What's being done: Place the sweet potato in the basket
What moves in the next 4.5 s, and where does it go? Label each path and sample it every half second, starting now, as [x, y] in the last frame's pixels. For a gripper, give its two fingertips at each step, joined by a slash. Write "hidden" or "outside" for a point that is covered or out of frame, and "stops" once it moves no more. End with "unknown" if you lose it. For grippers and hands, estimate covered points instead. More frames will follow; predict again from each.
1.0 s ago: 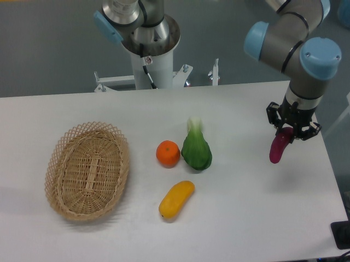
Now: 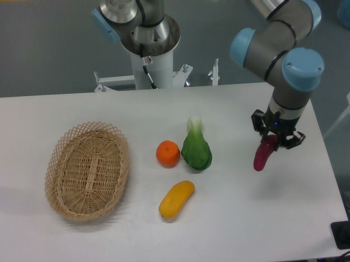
purple sweet potato: [265, 152] [215, 163] [144, 165] [97, 161] [72, 163] [74, 160] stops
gripper: [269, 145]/[268, 145] [225, 154]/[224, 153] [156, 155]/[155, 154] [93, 151]/[92, 150] [86, 158]/[73, 140] [95, 162]/[78, 141] [138, 172]/[115, 152] [214, 164]/[188, 146] [270, 144]/[243, 126] [301, 134]/[274, 116]

